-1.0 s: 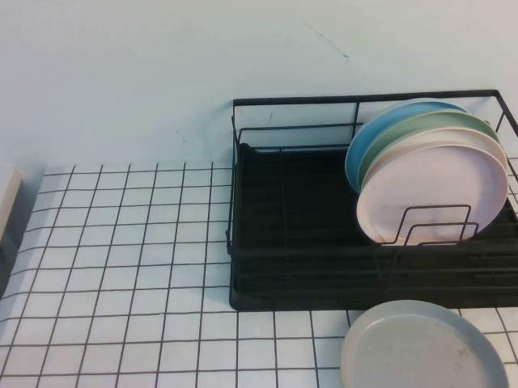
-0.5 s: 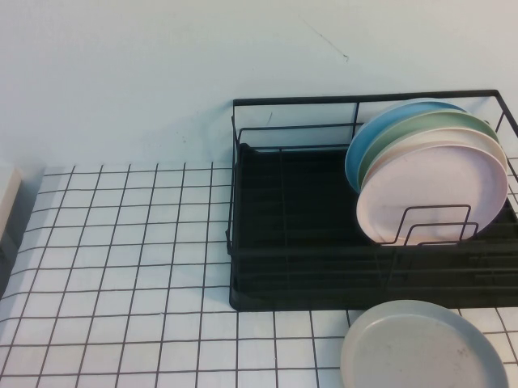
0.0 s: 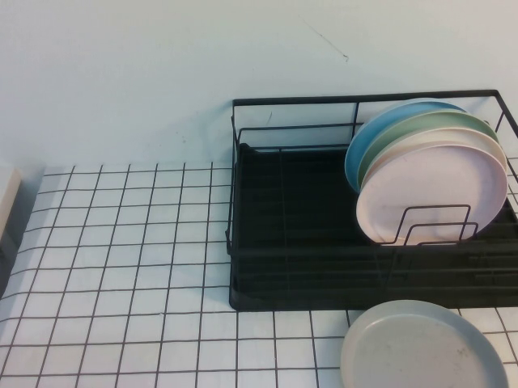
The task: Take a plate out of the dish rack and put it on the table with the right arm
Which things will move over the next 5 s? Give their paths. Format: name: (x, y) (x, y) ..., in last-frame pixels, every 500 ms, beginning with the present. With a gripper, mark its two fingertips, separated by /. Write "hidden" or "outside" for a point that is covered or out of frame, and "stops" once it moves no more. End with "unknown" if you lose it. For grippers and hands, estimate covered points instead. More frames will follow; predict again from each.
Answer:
robot gripper: outside outside outside outside outside outside outside (465, 189)/(489, 168) (461, 163)/(475, 133) (461, 165)/(478, 143) (472, 160)/(479, 151)

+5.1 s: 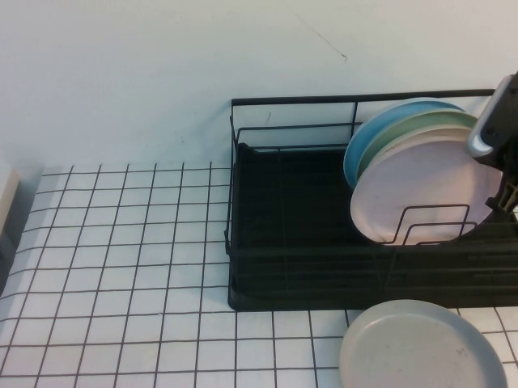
pale pink plate: (427, 192) (424, 262) (421, 332) (422, 353) (424, 362) stops
robot gripper: (474, 158)/(479, 152) (480, 232)/(486, 233) (485, 306)/(493, 314) (491, 319)/(502, 326) (497, 316)/(512, 321) outside outside outside outside outside outside

